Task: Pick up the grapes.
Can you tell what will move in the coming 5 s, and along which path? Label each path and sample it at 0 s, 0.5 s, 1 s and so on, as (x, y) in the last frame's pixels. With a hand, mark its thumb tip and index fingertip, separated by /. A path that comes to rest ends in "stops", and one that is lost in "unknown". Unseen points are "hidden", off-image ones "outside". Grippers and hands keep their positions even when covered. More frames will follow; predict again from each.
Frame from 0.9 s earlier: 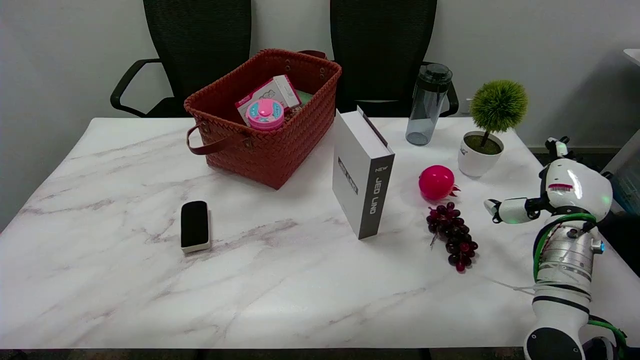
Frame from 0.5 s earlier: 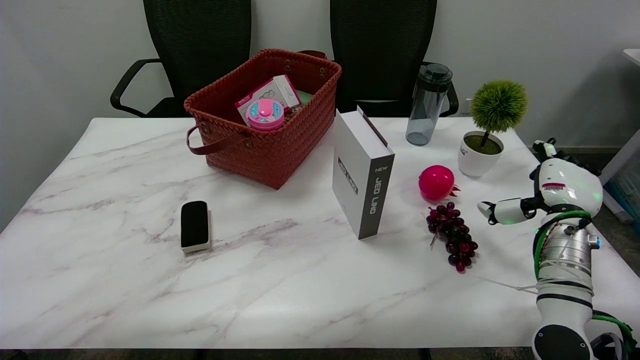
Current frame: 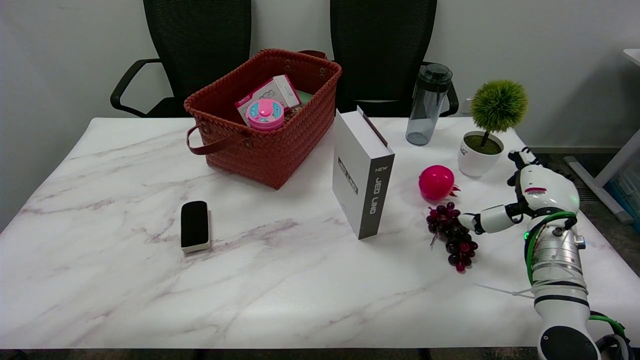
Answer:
dark purple grapes: (452, 235) (452, 235) (452, 235) (451, 235) (451, 230) (454, 220) (454, 204) (431, 191) (409, 189) stops
red pomegranate: (437, 183) (437, 183) (437, 183) (437, 183) (435, 181) (433, 179) (421, 166) (406, 152) (399, 149) (397, 148) (394, 146)
metal scoop: (291, 112) (291, 112) (291, 112) (291, 112) (291, 112) (291, 112) (291, 112) (291, 112) (292, 117) (295, 129) (297, 141)
red-orange mango: hidden hidden hidden (519, 204) (522, 204) (528, 205) stops
pink and white box: (268, 101) (268, 101) (268, 101) (268, 101) (268, 101) (268, 101) (268, 101) (268, 101) (263, 104) (249, 112) (236, 120)
robot hand: (459, 217)/(511, 154) (451, 217)/(505, 151) (437, 232)/(477, 172) (430, 234)/(456, 187) (432, 227)/(448, 191) (436, 220)/(443, 188) (439, 208)/(445, 172) (427, 181)/(454, 125) (414, 163)/(457, 96) (412, 166)/(449, 105) (411, 169)/(441, 114)
human hand on the left: outside outside outside (523, 28)/(508, 17) (502, 66)/(485, 64) (467, 128)/(448, 144) (436, 155)/(414, 174) (381, 101)/(363, 108) (333, 65)/(318, 68) (321, 82)/(307, 90) (310, 100)/(297, 113)
human hand on the right: outside outside outside (514, 190)/(513, 209) (528, 169)/(533, 186) (551, 134)/(568, 148) (571, 116)/(590, 128) (574, 119)/(589, 133) (570, 120)/(584, 135) outside outside

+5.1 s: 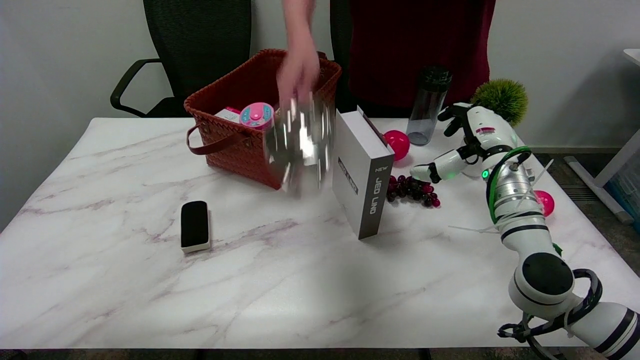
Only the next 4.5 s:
red pomegranate: (394, 146) (394, 146) (394, 146) (394, 146) (394, 146) (394, 146) (398, 144) (411, 139) (477, 165) (556, 213)
white and gray book: (362, 172) (362, 172) (361, 168) (395, 104) (400, 80) (370, 109) (353, 127) stops
metal scoop: (298, 143) (289, 195) (302, 220) (316, 222) stops
teal cube: hidden hidden hidden (370, 148) hidden hidden hidden hidden (393, 151) (405, 155)
robot hand: (411, 170)/(439, 116) (403, 187)/(427, 138) (396, 199)/(422, 147) (393, 203)/(416, 150) (393, 204)/(410, 157) (393, 206)/(406, 164) (394, 204)/(402, 173) (395, 196)/(402, 183) (392, 188)/(403, 179) (391, 182)/(402, 172)
human hand on the left: (308, 103)/(295, 117) (298, 184)/(286, 204) (319, 233)/(319, 260) (341, 240)/(335, 260) (350, 195)/(334, 207) (359, 125)/(337, 137) (369, 101)/(349, 112) (382, 136)/(373, 147) (399, 143)/(392, 158) (410, 148)/(400, 164)
human hand on the right: outside (398, 42)/(388, 46) (376, 88)/(365, 102) (403, 54)/(392, 69) (426, 34)/(414, 45) (419, 72)/(408, 81) (409, 107)/(400, 118) (400, 134)/(396, 147) (459, 160)/(476, 175) (535, 198)/(571, 222)

